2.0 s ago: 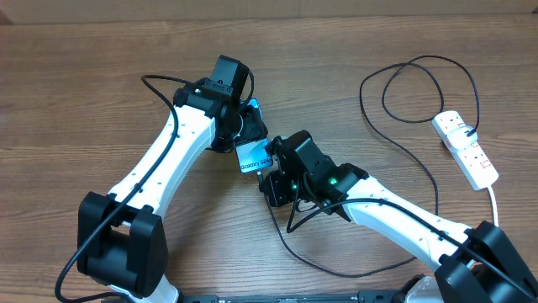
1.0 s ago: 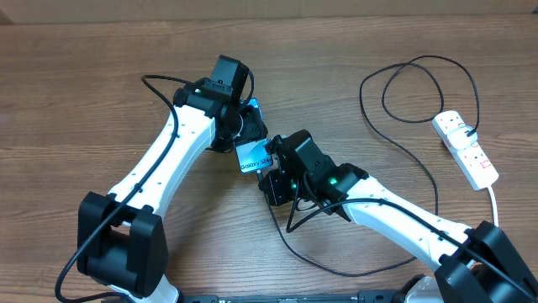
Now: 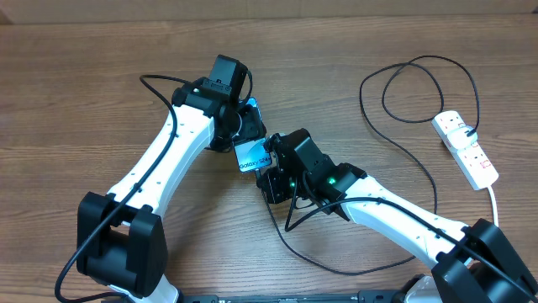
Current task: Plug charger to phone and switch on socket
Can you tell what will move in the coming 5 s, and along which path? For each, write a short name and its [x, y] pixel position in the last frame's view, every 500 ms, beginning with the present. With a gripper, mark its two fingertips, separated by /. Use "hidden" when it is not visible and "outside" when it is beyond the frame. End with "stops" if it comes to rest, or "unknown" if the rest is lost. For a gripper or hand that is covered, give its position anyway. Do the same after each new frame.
robot's right gripper: [261, 182]/[261, 182] [258, 177]/[258, 177] [261, 182]/[266, 180] [270, 191]/[283, 187] [272, 177]/[293, 172] [263, 183]/[280, 178] [260, 182]/[270, 179] [265, 179]/[265, 179] [261, 176]/[261, 176] [261, 175]/[261, 175] [261, 181]/[265, 180]

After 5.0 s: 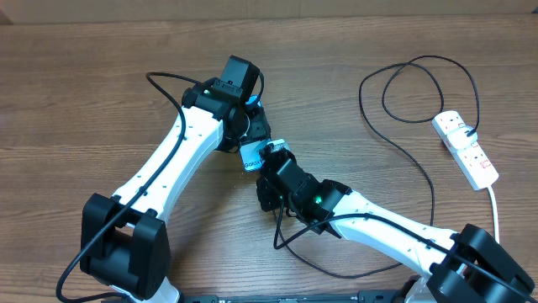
blue-screen Galaxy phone: [255, 134] [261, 134] [293, 131] stops
black charger cable plug: [261, 174] [270, 174] [298, 166] stops
robot's left gripper: [240, 140]/[264, 133] [245, 141]/[268, 133] [263, 143]/[272, 141] [267, 143]/[277, 142] [268, 142]/[277, 140] [269, 134]/[283, 132] [267, 133]/[275, 132] [219, 102]/[240, 100] [154, 136]/[209, 129] [151, 151]/[205, 146] [155, 149]/[208, 145]
robot's right gripper: [261, 181]/[265, 180] [277, 176]/[297, 171] [322, 185]/[348, 185] [322, 177]/[355, 178] [314, 172]/[352, 175] [314, 171]/[353, 177] [371, 175]/[375, 177] [404, 176]/[404, 176] [426, 176]/[426, 176] [447, 181]/[447, 181] [468, 185]/[468, 185]

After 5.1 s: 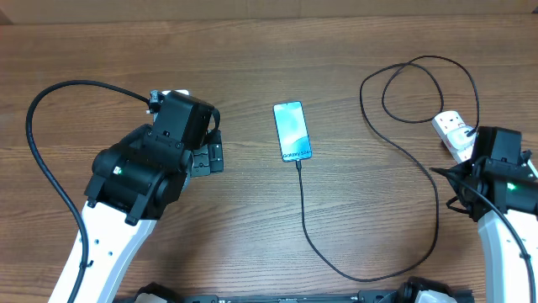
robot's left gripper: [155, 149]/[208, 145] [148, 152]/[202, 146] [68, 190]/[126, 164] [33, 264]/[91, 230] outside/[87, 297] outside outside outside outside [95, 205]/[148, 195] [131, 180]/[173, 173]

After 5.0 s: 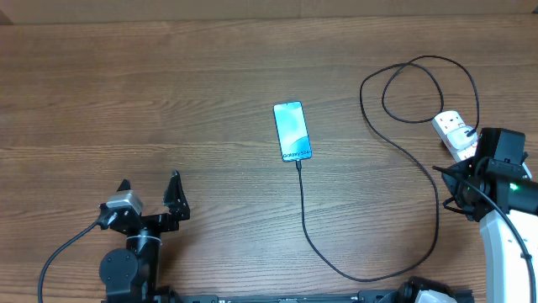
robot's right gripper: [460, 184]/[461, 186] [460, 184]/[461, 187] [459, 186]/[461, 189] [460, 188]/[462, 191] [460, 188]/[463, 193] [466, 174]/[466, 174] [486, 167]/[486, 167] [501, 147]/[501, 147] [504, 147]/[504, 147] [494, 141]/[494, 141] [480, 144]/[480, 144]

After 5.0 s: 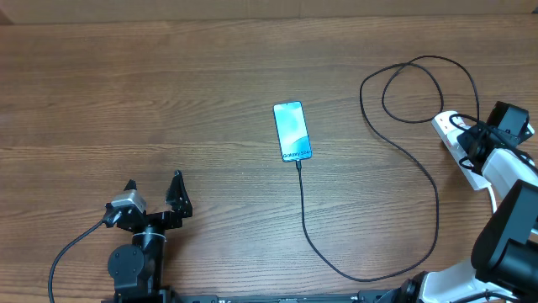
robot's right gripper: [480, 144]/[480, 144] [477, 145]/[477, 145] [490, 132]/[490, 132] [484, 134]/[484, 134] [483, 140]/[483, 140] [481, 142]/[481, 142] [478, 143]/[478, 143] [478, 144]/[478, 144] [477, 144]/[477, 144] [474, 146]/[474, 146] [464, 155]/[464, 155]

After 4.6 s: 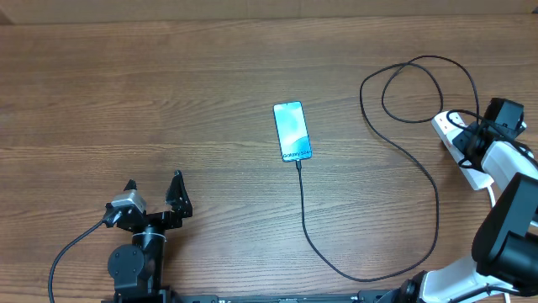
robot's right gripper: [473, 147]/[473, 147] [461, 158]/[461, 158] [446, 178]/[446, 178] [412, 139]/[415, 141] [385, 164]/[427, 179] [393, 170]/[436, 186] [399, 153]/[442, 171] [425, 169]/[473, 185] [413, 174]/[455, 187] [396, 163]/[434, 172] [400, 158]/[438, 167]

